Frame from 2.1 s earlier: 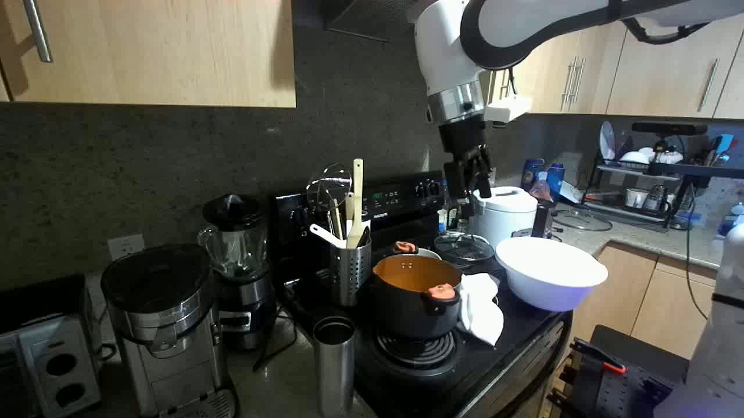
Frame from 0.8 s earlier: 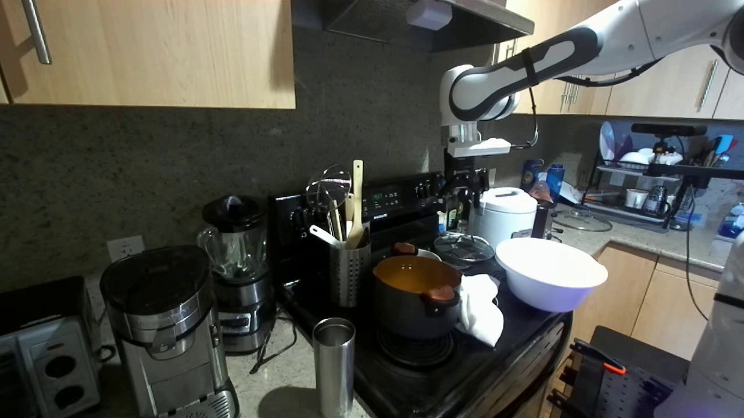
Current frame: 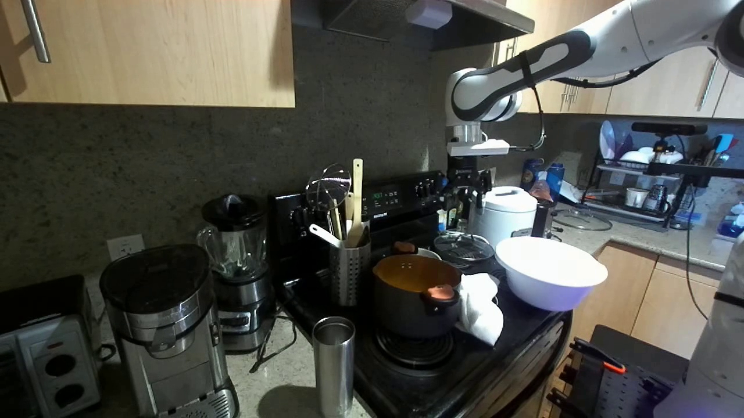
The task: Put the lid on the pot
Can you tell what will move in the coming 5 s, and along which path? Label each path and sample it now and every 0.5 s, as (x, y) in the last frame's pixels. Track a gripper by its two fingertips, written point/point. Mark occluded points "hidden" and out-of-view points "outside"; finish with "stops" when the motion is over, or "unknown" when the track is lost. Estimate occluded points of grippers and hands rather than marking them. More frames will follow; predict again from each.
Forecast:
glass lid: (464, 247) (464, 247) (464, 247) (464, 247) (464, 247) (464, 247) (464, 247) (464, 247) (460, 241) (452, 230) (454, 216)
gripper: (477, 209)/(446, 210) (463, 213)/(436, 211) (466, 217)/(443, 213) (476, 226)/(457, 222) (481, 233)/(464, 228) (478, 239)/(461, 233) (475, 242)/(463, 238) (467, 237)/(464, 235) (467, 237)/(465, 236) (456, 221)/(453, 220) (457, 198)/(454, 197)

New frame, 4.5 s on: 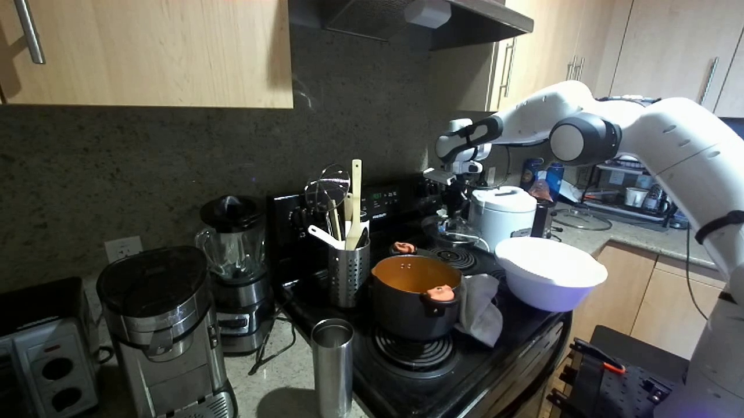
glass lid: (451, 229) (454, 215) (457, 201) (457, 208) (454, 229) (444, 246) (429, 255) (421, 262) (420, 265) stops
gripper: (455, 219)/(452, 218) (457, 196)/(454, 196) (459, 178)/(456, 178) (461, 190)/(457, 190) (457, 212)/(452, 212) (449, 226)/(444, 226) (434, 237)/(429, 237) (427, 244)/(422, 243) (425, 249)/(420, 248) stops

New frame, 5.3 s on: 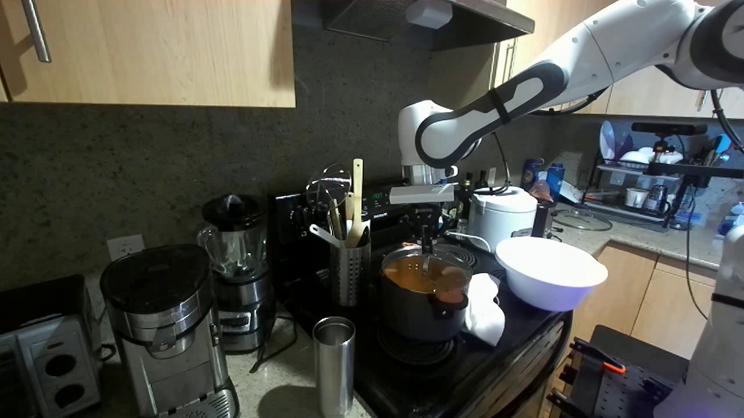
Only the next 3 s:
gripper: (430, 252)/(425, 252) (436, 254)/(424, 254) (445, 249)/(415, 249) (447, 231)/(413, 230) (463, 204)/(429, 205) (481, 195)/(451, 199) (485, 194)/(457, 197)

